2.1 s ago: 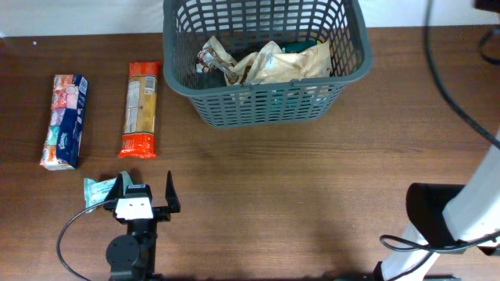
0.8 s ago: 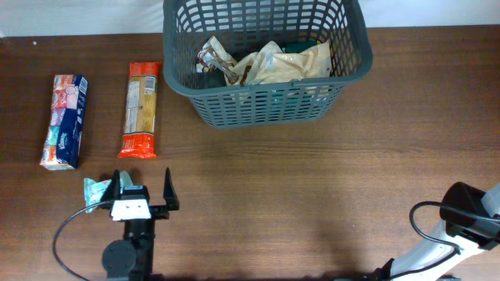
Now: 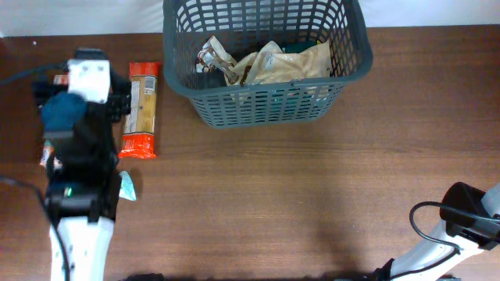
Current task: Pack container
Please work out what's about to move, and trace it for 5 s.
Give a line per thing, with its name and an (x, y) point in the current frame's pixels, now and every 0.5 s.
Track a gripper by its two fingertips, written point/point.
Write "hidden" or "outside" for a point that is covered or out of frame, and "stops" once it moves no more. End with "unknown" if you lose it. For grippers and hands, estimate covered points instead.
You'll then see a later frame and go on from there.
robot's left gripper: (50, 71)/(108, 71) (2, 77)/(60, 79) outside/(15, 85) (9, 108)/(55, 102) (17, 102)/(60, 97) (40, 114)/(78, 110) (54, 125)/(89, 121) (47, 133)/(83, 130) (47, 133)/(83, 129) (48, 133)/(84, 129) (66, 138)/(80, 136)

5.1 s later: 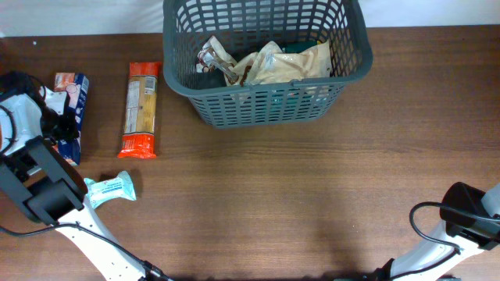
blue Kleenex tissue pack: (68, 119) (66, 116) (73, 17) (136, 26) (198, 34) (247, 45) (243, 63) stops
robot's left gripper: (69, 136)/(74, 135) (69, 131)/(77, 129) (79, 16)/(90, 16) (213, 2)/(223, 8) (237, 21)/(245, 26) (237, 53)/(247, 59) (232, 40)/(254, 53) outside (64, 9)/(108, 7) (63, 53)/(111, 48) (109, 91)/(146, 90)

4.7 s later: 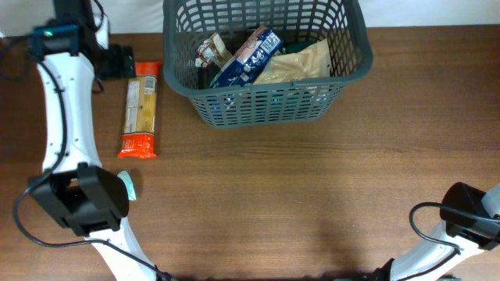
orange spaghetti packet: (141, 110) (141, 110) (141, 110) (141, 109) (132, 94) (112, 52) (152, 28) (222, 17) (243, 18) (255, 38) (260, 57)
robot's left gripper: (88, 72)/(130, 69) (112, 92)/(149, 91) (127, 112)/(159, 110) (128, 112)/(159, 110) (139, 108)/(141, 107) (120, 75)/(124, 75) (144, 6)/(149, 8) (225, 1)/(228, 4) (245, 5)/(248, 7) (250, 37)/(252, 39) (237, 24)/(261, 41)

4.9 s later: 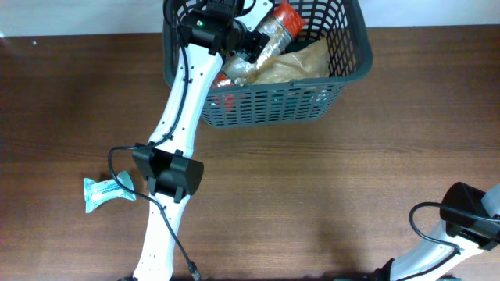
orange spaghetti packet: (258, 52) (266, 69) stops
robot's left gripper: (239, 26)/(263, 44) outside (47, 36)/(107, 31) outside/(19, 44) (55, 163)/(61, 126) (112, 187)/(108, 153) (114, 201)/(110, 168) (112, 212)/(108, 180) (111, 209)/(110, 188) (109, 207)/(108, 186) (112, 207)/(111, 192)

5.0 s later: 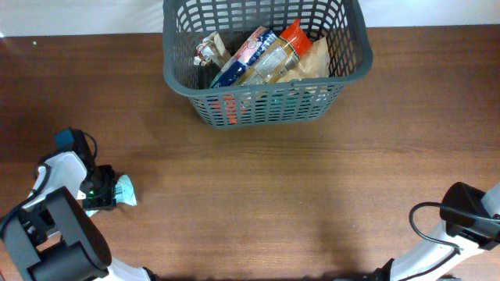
small teal wipes packet: (110, 194) (103, 171) (90, 101) (96, 20) (144, 30) (192, 40) (218, 51) (211, 63) (204, 75) stops
robot's left gripper: (112, 207)/(111, 192) (112, 196)/(112, 194) (73, 96)/(73, 94) outside outside (221, 22)/(223, 22) (218, 49)/(221, 49) (204, 47)/(230, 47) (188, 0)/(223, 2) outside outside/(37, 102)

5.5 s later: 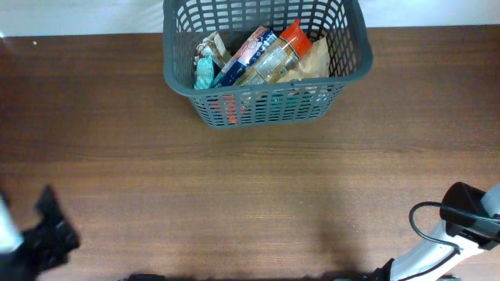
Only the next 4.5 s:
robot's left gripper: outside/(54, 185) (93, 180)/(139, 169) (107, 189)/(153, 177) (107, 189)/(153, 177) (110, 152)/(152, 138) (114, 172)/(153, 159) (112, 172)/(155, 163) (123, 175)/(165, 170) (131, 175)/(172, 173) (132, 174)/(174, 173)

